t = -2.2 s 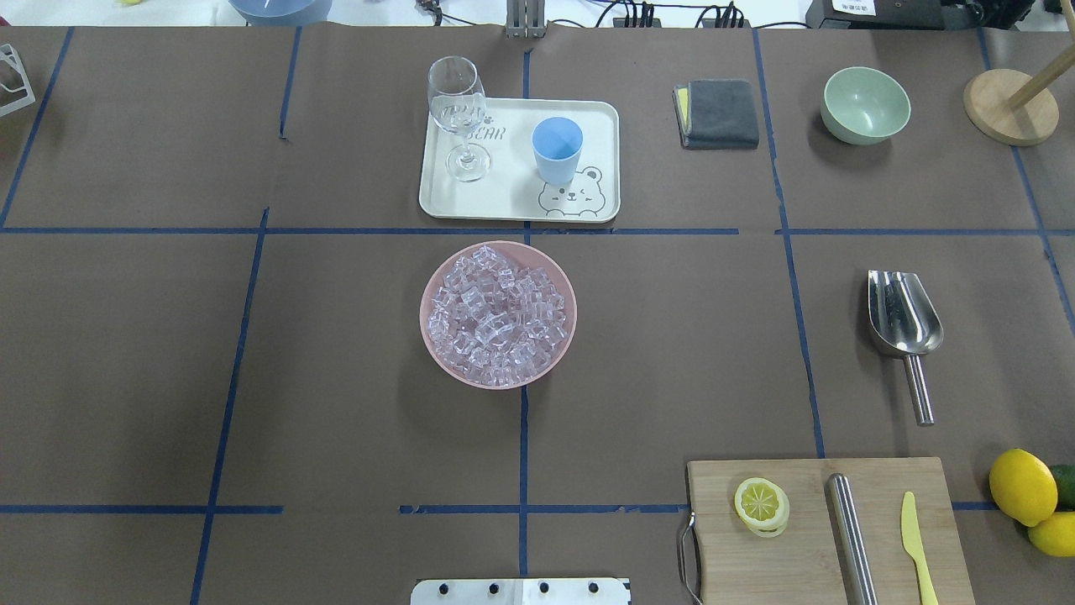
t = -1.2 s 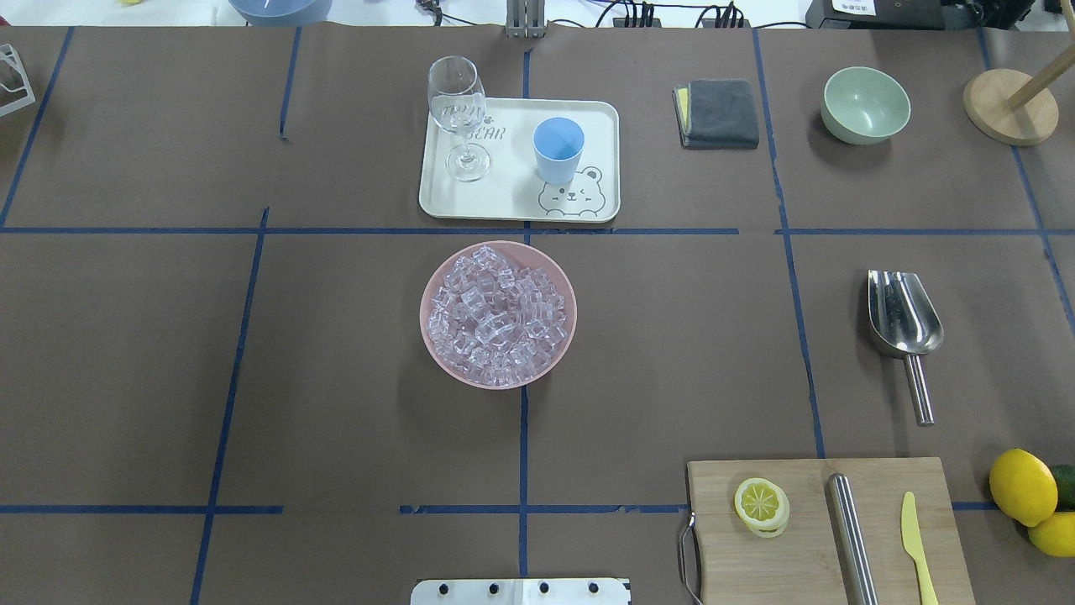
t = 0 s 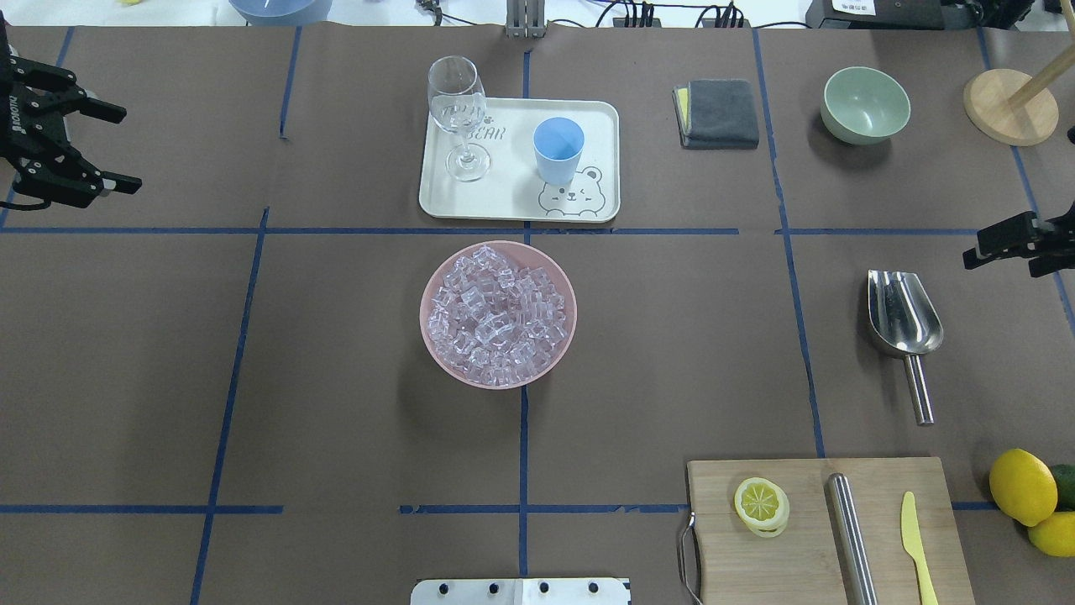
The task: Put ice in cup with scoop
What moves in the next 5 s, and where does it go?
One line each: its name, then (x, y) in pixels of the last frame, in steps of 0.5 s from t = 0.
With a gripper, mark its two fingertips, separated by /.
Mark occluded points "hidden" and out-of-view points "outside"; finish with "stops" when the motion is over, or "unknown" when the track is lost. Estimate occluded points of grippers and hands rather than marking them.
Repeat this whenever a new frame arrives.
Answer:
metal ice scoop: (907, 331) (907, 331) (907, 331) (907, 331) (909, 331) (912, 312) (897, 278) (873, 248) (856, 226) (833, 211) (808, 204)
robot's left gripper: (124, 120)/(138, 185) (167, 146)/(177, 211) (196, 165)/(203, 229) (200, 168)/(206, 231) (201, 168)/(207, 232) (202, 167)/(208, 231) (226, 168)/(230, 233) (254, 179)/(255, 246) (257, 181)/(258, 247) (272, 199)/(271, 265) (335, 241)/(339, 304)
robot's right gripper: (966, 265)/(1028, 272) (899, 334)/(963, 342) (890, 381)/(954, 387) (890, 395)/(950, 400) (901, 400)/(922, 401) (905, 382)/(920, 383) (896, 344)/(910, 342) (906, 325)/(918, 318) (892, 301)/(904, 293) (876, 284)/(888, 274) (868, 264)/(877, 249)

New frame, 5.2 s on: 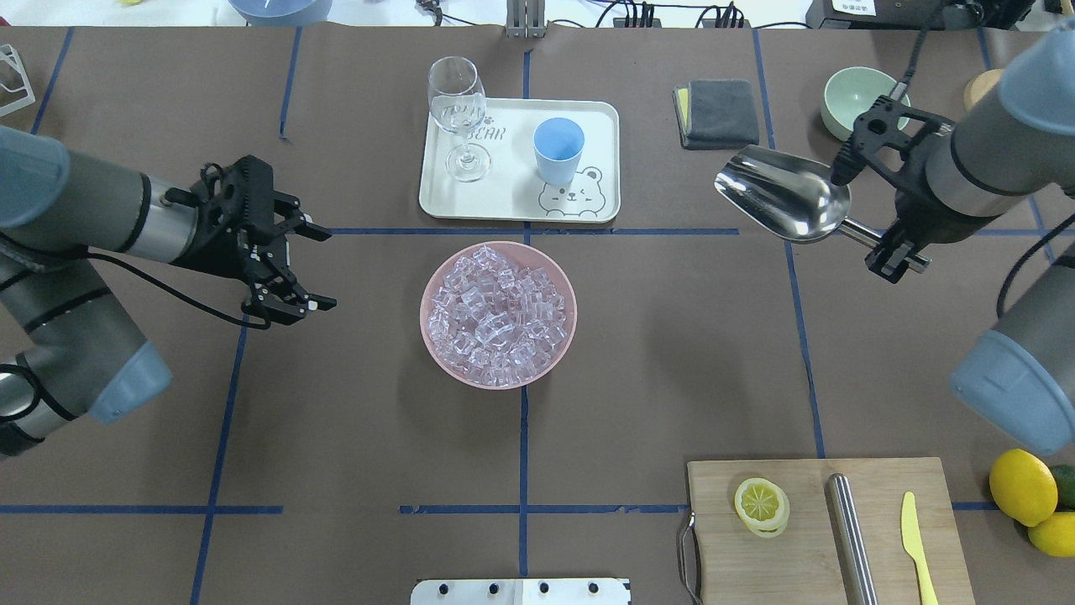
metal ice scoop: (798, 202) (741, 232) (687, 259) (672, 265) (657, 270) (638, 274) (615, 273) (604, 276) (594, 284) (583, 289) (565, 297)
robot's left gripper: (361, 258)/(368, 320) (407, 308)/(415, 368) (430, 331)/(435, 391) (426, 316)/(432, 375) (426, 310)/(433, 368) (433, 308)/(440, 366) stops
robot's right gripper: (848, 270)/(856, 254) (805, 291)/(811, 275) (777, 295)/(783, 278) (761, 297)/(765, 280) (739, 296)/(743, 279) (729, 286)/(732, 268) (696, 265)/(697, 247) (691, 272)/(690, 254) (685, 281)/(684, 264) (668, 286)/(666, 269) (652, 292)/(650, 276)

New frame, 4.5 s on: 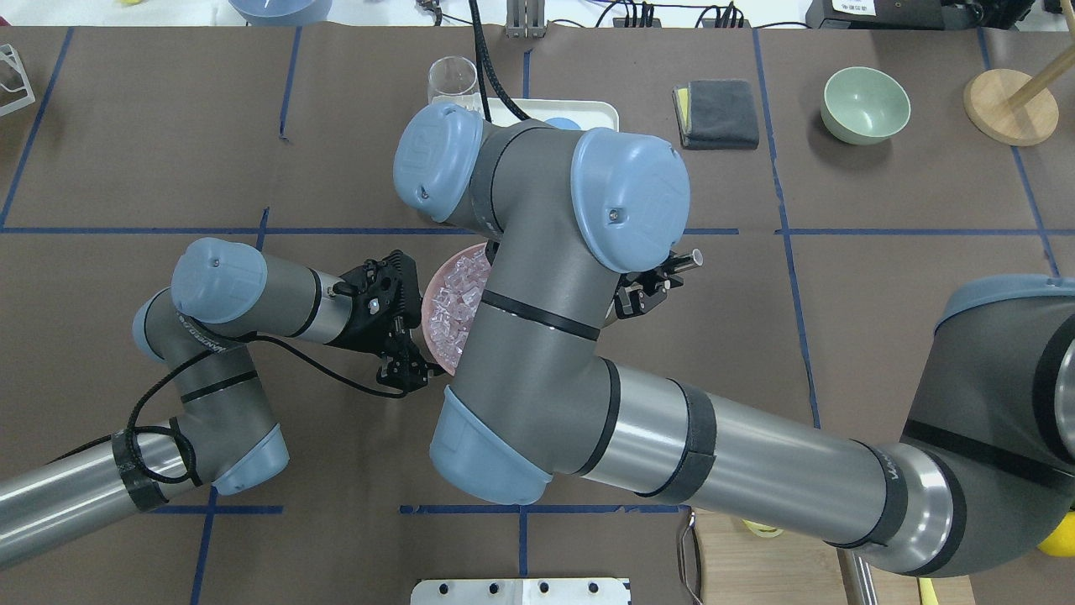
metal ice scoop: (583, 289) (564, 297) (545, 308) (536, 316) (532, 322) (529, 326) (526, 327) (523, 326) (518, 315) (525, 294) (538, 261)
robot's right gripper: (667, 286)/(666, 269) (651, 292)/(650, 276) (631, 303)/(629, 287) (626, 311)/(624, 295) (619, 311)/(617, 295) (613, 317)/(610, 301) (603, 321)/(601, 305) (609, 326)/(607, 311) (605, 320)/(604, 306) (605, 311)/(605, 297) (618, 283)/(619, 268)

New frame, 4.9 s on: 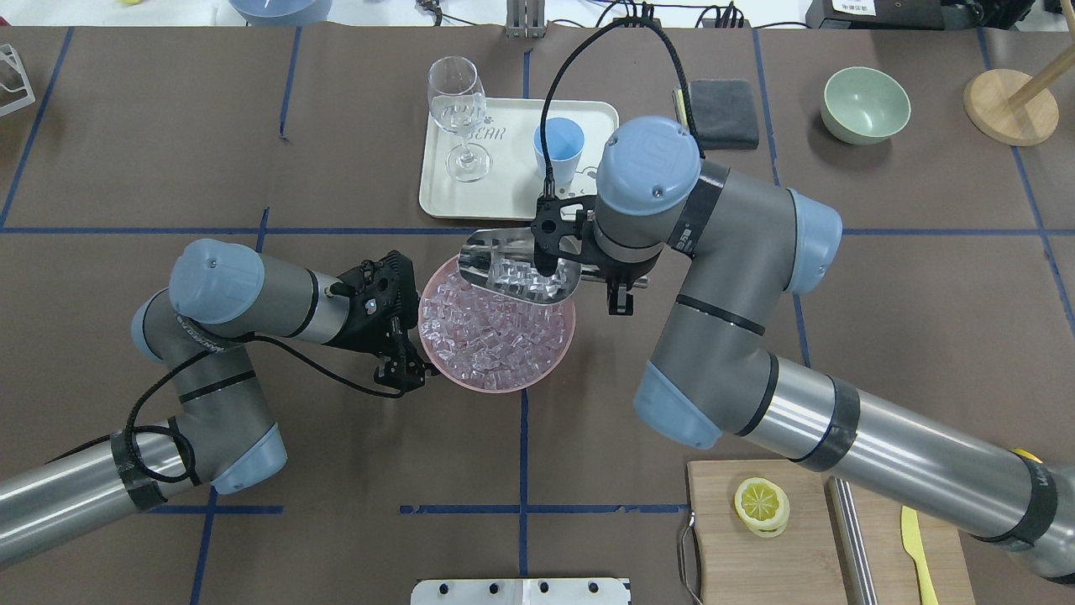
metal ice scoop: (534, 269) (559, 215) (586, 171) (618, 145) (640, 125) (621, 132) (625, 140) (630, 135) (635, 126) (641, 117) (653, 111)
robot's left gripper: (435, 309)/(442, 368) (422, 296)/(430, 354) (342, 236)/(357, 293) (259, 184)/(285, 237) (206, 157)/(242, 206) (132, 132)/(176, 180) (68, 133)/(119, 178) (21, 130)/(78, 169) (7, 141)/(64, 178) stops
robot's right gripper: (614, 290)/(615, 276) (641, 245)/(643, 231) (667, 221)/(672, 207) (707, 200)/(715, 187) (710, 189)/(717, 176) (699, 189)/(706, 176) (704, 184)/(710, 170) (711, 171)/(716, 157) (728, 150)/(732, 135) (733, 131)/(736, 116) (736, 116)/(738, 101)

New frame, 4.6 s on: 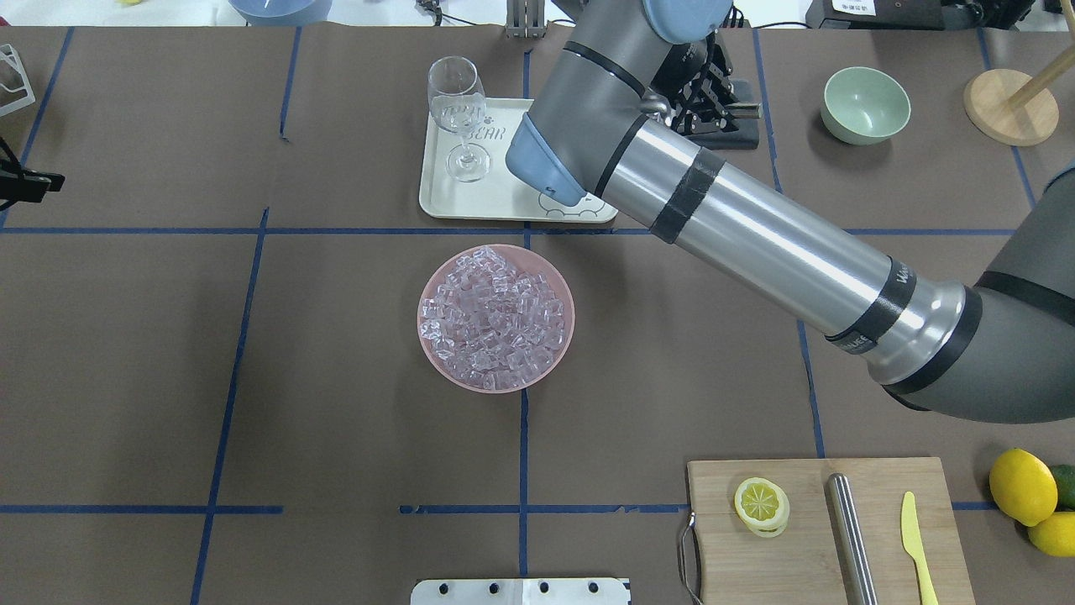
metal ice scoop: (643, 114) (657, 110) (671, 105) (685, 101) (776, 112) (862, 128) (940, 152) (1004, 185) (992, 243) (961, 276) (929, 309)
robot's left gripper: (3, 146)/(60, 183) (3, 148)/(60, 184) (3, 149)/(60, 185) (1, 147)/(58, 183) outside/(43, 184) outside/(26, 186) outside/(15, 182) outside/(13, 174) outside/(14, 169) stops
robot's right gripper: (733, 125)/(736, 111) (737, 112)/(739, 97) (746, 106)/(747, 90) (773, 116)/(774, 100) (826, 158)/(832, 143) (935, 203)/(945, 191) (994, 244)/(1011, 239) (1007, 281)/(1026, 281) (987, 340)/(1003, 339) (954, 374)/(969, 374) (933, 391)/(947, 391)

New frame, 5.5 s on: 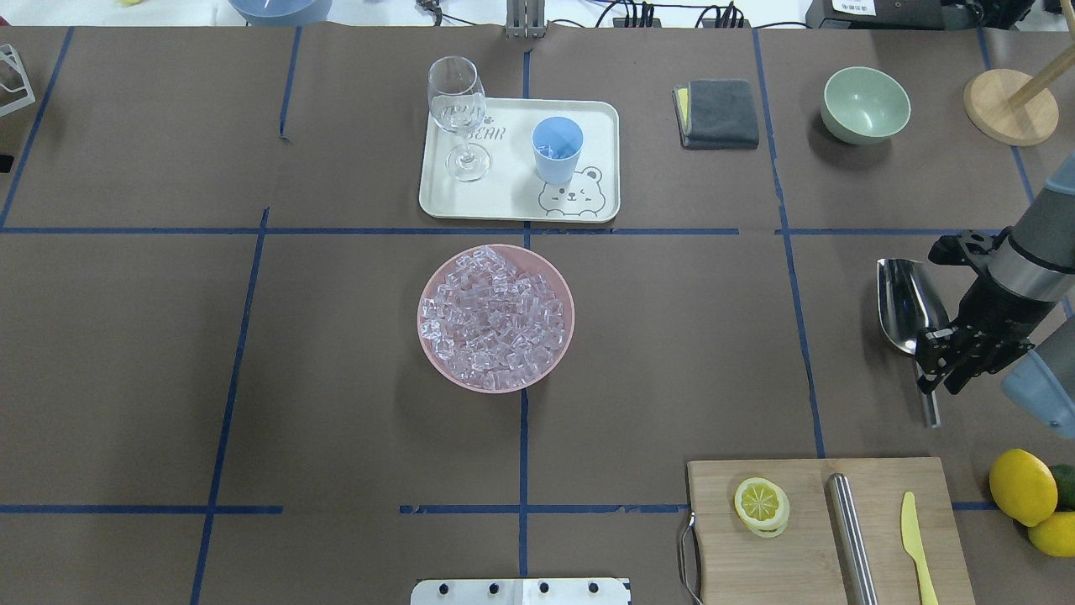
robot's left gripper: outside/(10, 164) outside/(9, 165) outside/(3, 174) outside outside outside outside outside outside outside outside
robot's right gripper: (922, 391)/(944, 391) (915, 354)/(976, 353) (1033, 275)/outside outside outside outside outside outside outside stops

